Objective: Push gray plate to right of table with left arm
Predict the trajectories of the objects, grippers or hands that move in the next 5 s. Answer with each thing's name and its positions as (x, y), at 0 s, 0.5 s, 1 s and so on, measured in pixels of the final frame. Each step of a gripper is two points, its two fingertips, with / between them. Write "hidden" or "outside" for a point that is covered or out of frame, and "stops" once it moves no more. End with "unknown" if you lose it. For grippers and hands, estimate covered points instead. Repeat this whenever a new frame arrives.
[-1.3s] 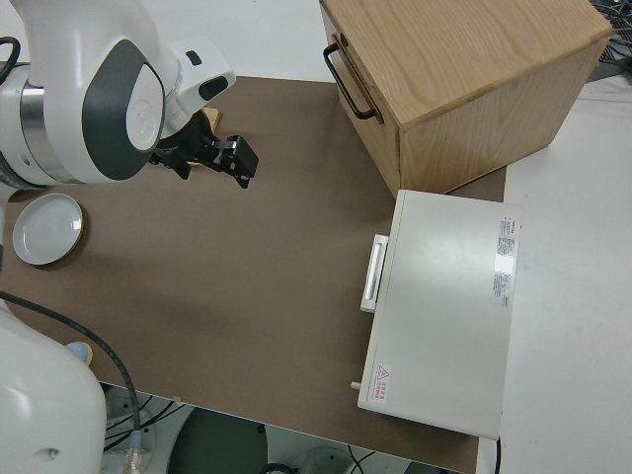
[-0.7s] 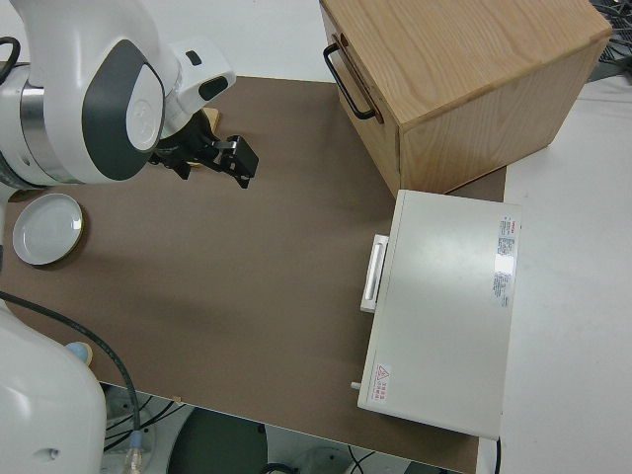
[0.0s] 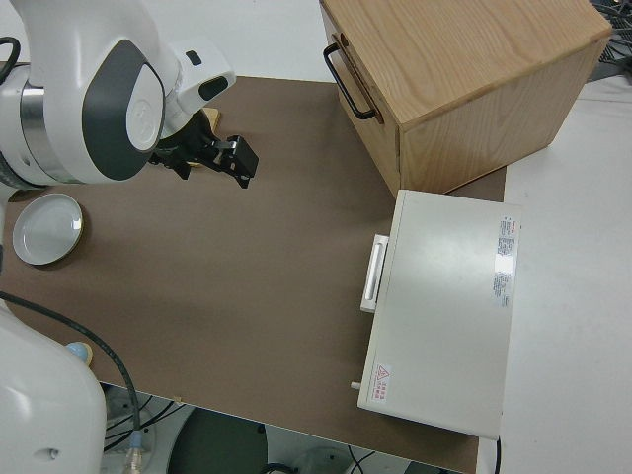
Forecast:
gray plate: (47, 229) (47, 229) (47, 229) (47, 229) (47, 229) (50, 230) (53, 232) (57, 234) (78, 242) (102, 250) (128, 258)
left gripper: outside outside outside (19, 235)/(6, 245) (24, 238)/(14, 243) (28, 239)/(20, 241) (29, 239)/(23, 240) (30, 239)/(26, 239) (51, 248)/(47, 246) (74, 257)/(70, 255) (99, 269)/(95, 266)

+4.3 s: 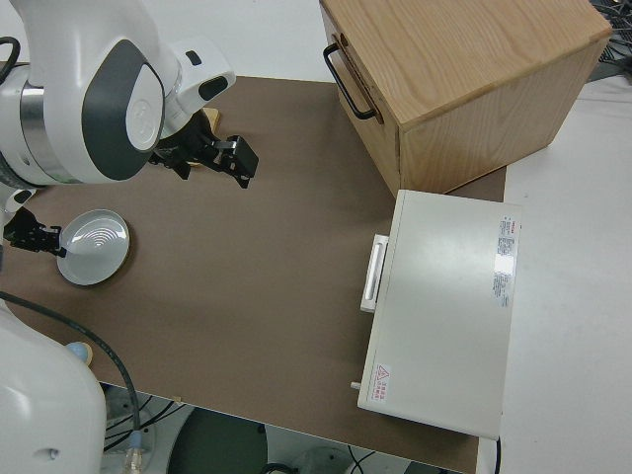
gray plate: (93, 247) (119, 256) (146, 264) (170, 271) (190, 274) (200, 273) stops
left gripper: (65, 254)/(61, 252) (91, 265)/(87, 262) (116, 276)/(112, 273) (140, 285)/(136, 281) (160, 290)/(156, 287) (168, 288)/(162, 286) (127, 259)/(110, 260) (85, 229)/(57, 235) (49, 203)/(12, 213) outside outside

